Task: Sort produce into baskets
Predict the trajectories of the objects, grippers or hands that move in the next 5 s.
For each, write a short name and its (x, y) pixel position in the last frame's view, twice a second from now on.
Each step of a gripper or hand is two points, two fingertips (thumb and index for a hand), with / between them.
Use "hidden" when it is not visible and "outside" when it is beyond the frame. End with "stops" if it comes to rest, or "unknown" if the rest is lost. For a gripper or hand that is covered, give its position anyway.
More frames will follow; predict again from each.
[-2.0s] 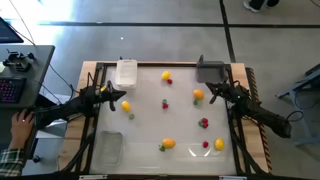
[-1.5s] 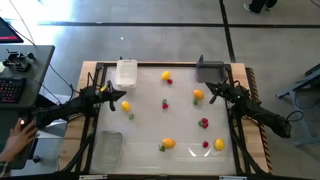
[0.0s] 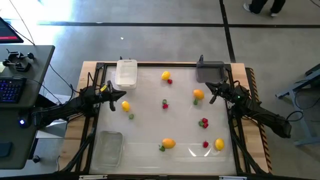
robot's right gripper: (206, 83)/(206, 83) (206, 82)/(206, 82) (205, 84)/(205, 84) (202, 91)/(203, 89) (202, 96)/(202, 89) (198, 96)/(201, 90) (197, 90)/(202, 83) (195, 91)/(200, 83) (192, 98)/(194, 90) stops

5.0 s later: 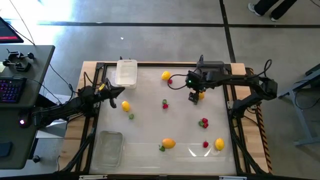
orange mango: (199, 94) (199, 94) (199, 94) (195, 91) (165, 81) (162, 79) (158, 78) (157, 78) (156, 78) (155, 79) (154, 77)
robot's left gripper: (125, 88)/(125, 88) (125, 88)/(125, 88) (125, 89)/(125, 89) (127, 93)/(127, 93) (129, 96)/(129, 96) (136, 91)/(136, 91) (148, 83)/(148, 83) (155, 78)/(155, 81) (156, 77)/(156, 85) (157, 80)/(156, 86) (156, 78)/(155, 84)
robot's right gripper: (192, 96)/(196, 88) (194, 96)/(198, 88) (195, 97)/(198, 91) (190, 93)/(192, 88) (162, 83)/(164, 78) (157, 83)/(158, 77) (156, 82)/(156, 76) (158, 77)/(158, 71) (154, 80)/(155, 74) (153, 81)/(154, 75) (154, 79)/(157, 70)

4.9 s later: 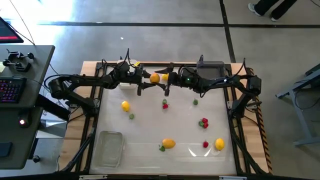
orange mango: (155, 78) (149, 71) (130, 62) (127, 64) (126, 65) stops
human hand: outside outside outside (92, 169)/(91, 161) (94, 169)/(92, 161) (96, 169)/(94, 161) (98, 164)/(94, 160) (99, 173)/(97, 167) outside outside outside
robot's left gripper: (156, 79)/(156, 85) (146, 69)/(148, 75) (125, 64)/(128, 68) (120, 64)/(121, 69) (120, 67)/(122, 72) (121, 66)/(124, 72) (119, 63)/(121, 69) (128, 60)/(129, 64) (139, 72)/(139, 73) (142, 79)/(143, 80) (142, 83)/(142, 83)
robot's right gripper: (154, 81)/(156, 71) (160, 74)/(163, 64) (162, 77)/(165, 68) (162, 77)/(165, 68) (162, 78)/(165, 69) (162, 78)/(165, 69) (162, 78)/(165, 69) (164, 78)/(167, 70) (165, 78)/(166, 73) (165, 80)/(165, 80) (169, 80)/(169, 80)

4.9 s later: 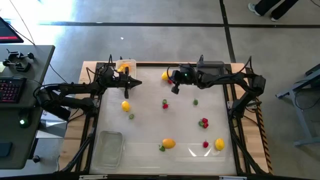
red strawberry: (166, 106) (166, 106) (166, 106) (166, 106) (166, 106) (166, 106) (165, 105) (165, 105) (169, 97) (176, 84) hidden
robot's left gripper: (142, 83)/(142, 83) (144, 87)/(144, 88) (147, 89)/(147, 90) stops
robot's right gripper: (168, 79)/(168, 79) (170, 82)/(170, 82) (169, 82)/(169, 82) (166, 91)/(166, 91) (164, 101)/(164, 101) (167, 107)/(168, 103) (168, 108)/(168, 105) (168, 106)/(168, 106) (170, 101)/(170, 101) (187, 78)/(187, 78) (202, 70)/(202, 70)

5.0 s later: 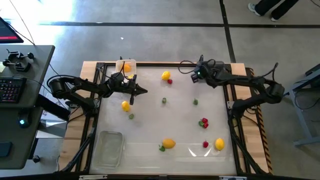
robot's right gripper: (202, 70)/(202, 70) (203, 72)/(203, 72) (203, 73)/(204, 72) (202, 70)/(206, 69) (195, 73)/(195, 73) (185, 85)/(185, 84) (184, 98)/(184, 98) (194, 114)/(194, 113) (193, 106)/(196, 104) (192, 101)/(198, 100) (191, 103)/(197, 101)

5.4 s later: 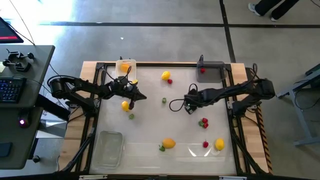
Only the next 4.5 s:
small green pepper: hidden hidden hidden hidden hidden (179, 104) (169, 98) (167, 101) (166, 101) (165, 103)
robot's left gripper: (147, 98)/(147, 98) (147, 98)/(147, 98) (147, 98)/(147, 98) (146, 99)/(146, 99) (146, 99)/(146, 99) (147, 103)/(147, 103) (155, 100)/(155, 101) (161, 99)/(160, 105) (164, 99)/(163, 105) (165, 101)/(164, 106)
robot's right gripper: (192, 105)/(196, 101) (194, 110)/(195, 105) (195, 107)/(196, 101) (199, 106)/(199, 102) (197, 105)/(197, 105) (183, 104)/(183, 104) (172, 99)/(172, 99) (170, 101)/(170, 101) (168, 102)/(168, 102) (167, 103)/(167, 103)

